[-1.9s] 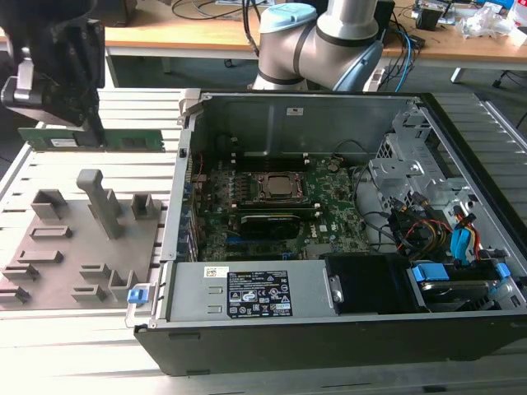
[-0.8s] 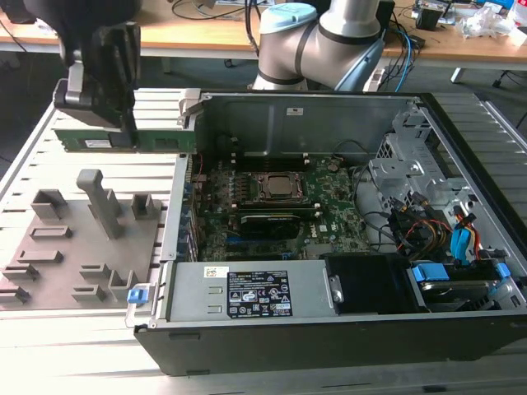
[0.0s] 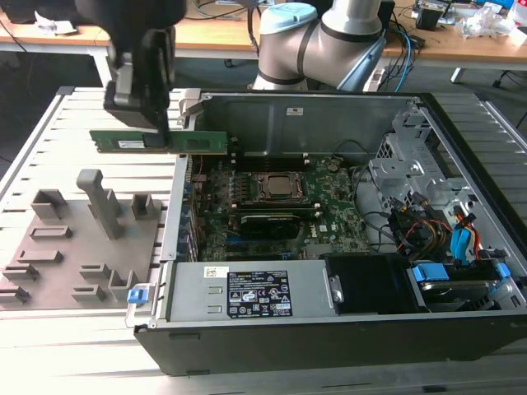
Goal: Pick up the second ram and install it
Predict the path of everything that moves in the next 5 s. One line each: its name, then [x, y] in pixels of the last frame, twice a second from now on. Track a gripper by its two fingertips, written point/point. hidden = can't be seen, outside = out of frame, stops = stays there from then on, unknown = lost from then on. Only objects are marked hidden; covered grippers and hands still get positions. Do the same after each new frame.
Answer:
green RAM stick: [160, 142] [179, 139] [198, 136] [217, 132] [236, 129] [246, 117] [258, 108] [272, 106] [283, 107] [292, 110] [293, 110]
black robot gripper: [156, 146]/[159, 141] [175, 142]/[178, 137] [195, 139]/[197, 134] [214, 135]/[216, 130] [234, 132]/[235, 127] [245, 120]/[246, 115] [257, 111]/[258, 107] [272, 109]/[272, 105] [283, 111]/[283, 107] [292, 113]/[292, 109] [293, 113]/[293, 109]

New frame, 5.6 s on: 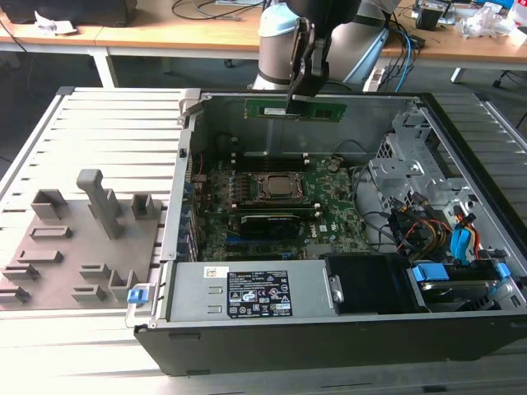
green RAM stick: [295, 110] [295, 114] [294, 117] [294, 121] [294, 124] [293, 129] [292, 134] [292, 139] [291, 142] [291, 146] [290, 150]
black robot gripper: [295, 114]/[295, 109] [294, 117]/[294, 113] [294, 121]/[294, 116] [294, 124]/[294, 120] [293, 128]/[293, 123] [293, 132]/[293, 128] [292, 137]/[292, 133] [292, 141]/[292, 137] [291, 145]/[291, 141] [291, 148]/[291, 144] [290, 153]/[290, 149]

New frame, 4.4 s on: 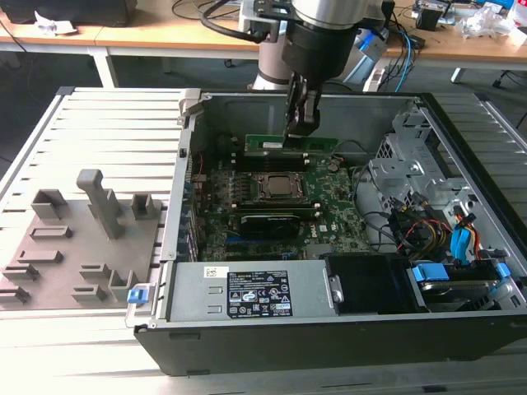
green RAM stick: [291, 145] [290, 149] [289, 154] [289, 158] [289, 161] [288, 164] [288, 166] [287, 168] [287, 171] [287, 175] [285, 179]
black robot gripper: [291, 147]/[291, 143] [290, 152]/[290, 148] [289, 156]/[289, 152] [289, 160]/[289, 156] [288, 163]/[288, 159] [288, 166]/[288, 162] [288, 168]/[288, 164] [287, 171]/[287, 166] [287, 173]/[287, 169] [287, 177]/[287, 173] [285, 180]/[285, 177]

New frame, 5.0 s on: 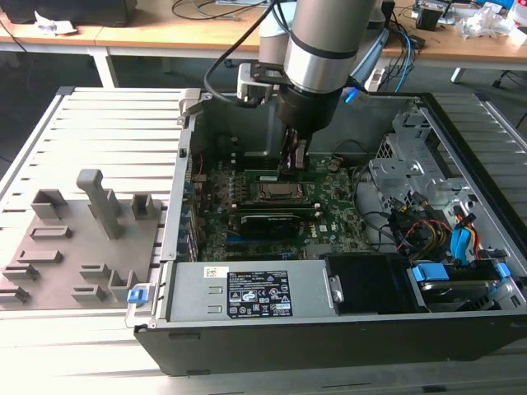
green RAM stick: [285, 179] [283, 181] [282, 184] [282, 188] [281, 191] [280, 194] [280, 198] [279, 201] stops
black robot gripper: [285, 180]/[285, 177] [283, 183]/[283, 179] [281, 186]/[281, 183] [281, 190]/[281, 187] [281, 193]/[281, 190] [280, 196]/[280, 193] [280, 200]/[280, 196] [279, 203]/[279, 199] stops

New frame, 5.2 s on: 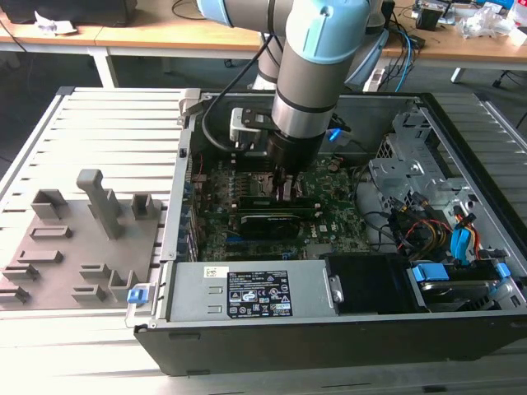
black robot gripper: [277, 205]/[277, 202] [277, 205]/[277, 202] [277, 206]/[277, 203] [277, 204]/[277, 199] [277, 199]/[277, 190] [278, 193]/[278, 184] [279, 185]/[279, 180] [284, 182]/[284, 178] [298, 184]/[298, 181] [306, 193]/[306, 189] [310, 198]/[310, 195]

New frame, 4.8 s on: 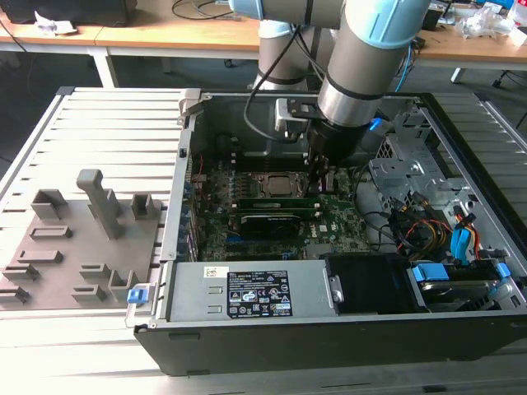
black robot gripper: [310, 197]/[310, 194] [310, 199]/[310, 196] [308, 200]/[308, 196] [301, 198]/[301, 195] [278, 198]/[278, 195] [263, 199]/[263, 196] [254, 201]/[254, 197] [260, 197]/[260, 193] [267, 193]/[267, 189] [274, 188]/[274, 185] [281, 184]/[281, 181]

